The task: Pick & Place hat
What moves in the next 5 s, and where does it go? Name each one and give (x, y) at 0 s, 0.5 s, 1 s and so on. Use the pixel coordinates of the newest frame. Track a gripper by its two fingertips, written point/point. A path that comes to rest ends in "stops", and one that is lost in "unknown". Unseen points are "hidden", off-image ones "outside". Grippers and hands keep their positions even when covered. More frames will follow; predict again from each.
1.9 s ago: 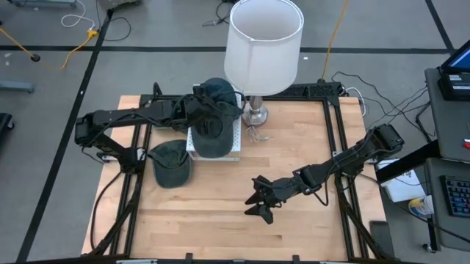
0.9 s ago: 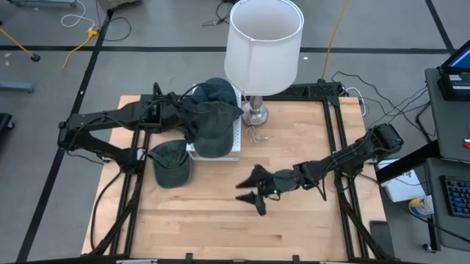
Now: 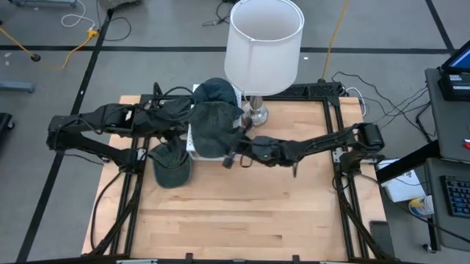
robot's left gripper: (180, 124)/(185, 132) (180, 127)/(185, 135) (181, 127)/(185, 135) (181, 127)/(185, 135) (181, 129)/(185, 135) (182, 129)/(184, 135) (179, 139)/(183, 143) (192, 139)/(196, 143) (200, 129)/(204, 133) (196, 132)/(200, 136) (180, 149)/(183, 152)
robot's right gripper: (216, 138)/(220, 130) (208, 120)/(212, 114) (214, 116)/(216, 113) (215, 117)/(216, 116) (219, 116)/(219, 116) (208, 123)/(208, 123) (226, 144)/(226, 144) (259, 140)/(259, 140) (261, 149)/(261, 149) (258, 151)/(259, 151) (257, 155)/(260, 147)

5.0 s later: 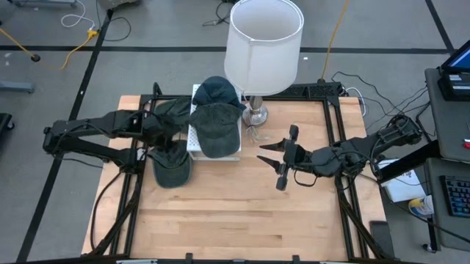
dark green baseball cap: (171, 163) (171, 163) (171, 163) (171, 163) (171, 163) (171, 163) (171, 164) (169, 173) (176, 195) (188, 212) (205, 218)
robot's left gripper: (180, 149)/(183, 152) (154, 165)/(159, 167) (147, 164)/(153, 165) (141, 174)/(155, 172) (147, 182)/(159, 180) (147, 182)/(159, 180) (155, 177)/(164, 176) (155, 188)/(156, 187) (154, 202)/(155, 202) (165, 223)/(166, 223) (184, 236)/(184, 236)
robot's right gripper: (257, 155)/(260, 147) (257, 156)/(260, 146) (258, 156)/(260, 146) (259, 157)/(261, 147) (259, 157)/(261, 148) (259, 157)/(261, 148) (258, 167)/(259, 158) (258, 168)/(258, 158) (257, 168)/(258, 159) (259, 186)/(259, 178) (262, 194)/(260, 186)

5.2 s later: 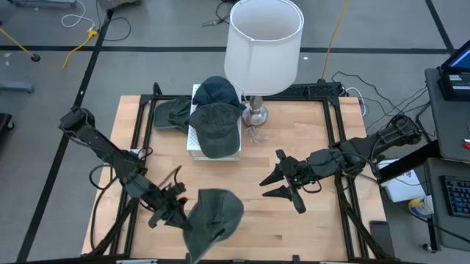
dark green baseball cap: (212, 220) (200, 188) (206, 186) (212, 185) (218, 184) (224, 183) (225, 185) (230, 189) (231, 175) (223, 154) (213, 148)
robot's left gripper: (190, 230)/(190, 230) (198, 201)/(197, 201) (208, 184)/(208, 184) (202, 175)/(202, 175) (217, 164)/(217, 164) (230, 161)/(230, 162) (236, 159)/(236, 160) (236, 158)/(235, 163) (213, 162)/(207, 172) (181, 138)/(175, 144) (185, 140)/(182, 146)
robot's right gripper: (262, 194)/(260, 185) (260, 194)/(258, 186) (246, 200)/(243, 194) (252, 186)/(243, 184) (254, 182)/(244, 182) (267, 183)/(253, 182) (263, 182)/(255, 181) (261, 182)/(260, 182) (267, 182)/(267, 182) (256, 163)/(255, 162) (239, 160)/(239, 159)

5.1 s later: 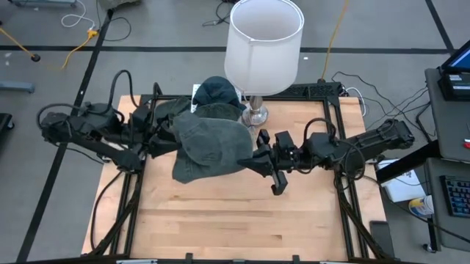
dark green baseball cap: (211, 147) (211, 149) (205, 153) (170, 149) (170, 152) (189, 150) (214, 133) (215, 131) stops
robot's left gripper: (187, 140)/(184, 147) (190, 151)/(187, 155) (188, 155)/(188, 156) (183, 151)/(183, 151) (177, 153)/(177, 153) (185, 150)/(185, 151) (200, 128)/(200, 128) (204, 121)/(204, 121) (207, 120)/(207, 121) (212, 114)/(212, 114) (211, 106)/(211, 107)
robot's right gripper: (238, 160)/(238, 160) (236, 161)/(236, 161) (249, 182)/(246, 173) (275, 177)/(272, 167) (275, 175)/(273, 164) (275, 174)/(273, 163) (274, 171)/(272, 160) stops

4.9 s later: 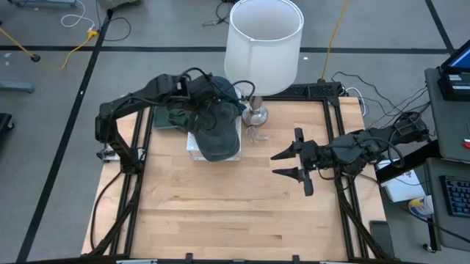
robot's left gripper: (211, 107)/(211, 107) (208, 102)/(207, 103) (211, 107)/(211, 108) (210, 103)/(208, 112) (202, 96)/(202, 112) (174, 108)/(178, 122) (169, 121)/(174, 133) (163, 123)/(170, 135) (158, 118)/(170, 121) (149, 115)/(158, 104) (157, 120)/(159, 107)
robot's right gripper: (272, 171)/(271, 159) (272, 169)/(271, 158) (272, 169)/(271, 158) (271, 168)/(270, 157) (271, 167)/(270, 156) (271, 167)/(270, 156) (266, 173)/(265, 163) (263, 176)/(263, 166) (262, 173)/(262, 162) (260, 165)/(260, 154) (260, 160)/(260, 149)

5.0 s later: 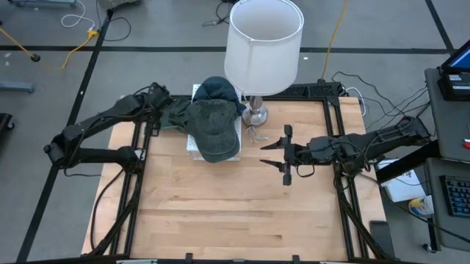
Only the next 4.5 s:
dark green baseball cap: (174, 114) (174, 114) (174, 114) (173, 105) (160, 79) (152, 61) (168, 79) (185, 103) (214, 124) (228, 153)
robot's left gripper: (157, 120)/(159, 107) (163, 132)/(165, 118) (163, 135)/(164, 123) (169, 123)/(169, 122) (157, 98)/(156, 97) (138, 63)/(138, 63) (152, 71)/(152, 72) (156, 96)/(156, 96) (195, 126)/(196, 126) (220, 161)/(220, 161)
robot's right gripper: (260, 160)/(260, 149) (261, 160)/(261, 150) (261, 160)/(261, 150) (260, 160)/(261, 150) (260, 160)/(261, 150) (260, 160)/(261, 150) (258, 152)/(259, 141) (268, 147)/(262, 144) (268, 149)/(257, 158) (267, 163)/(251, 176)

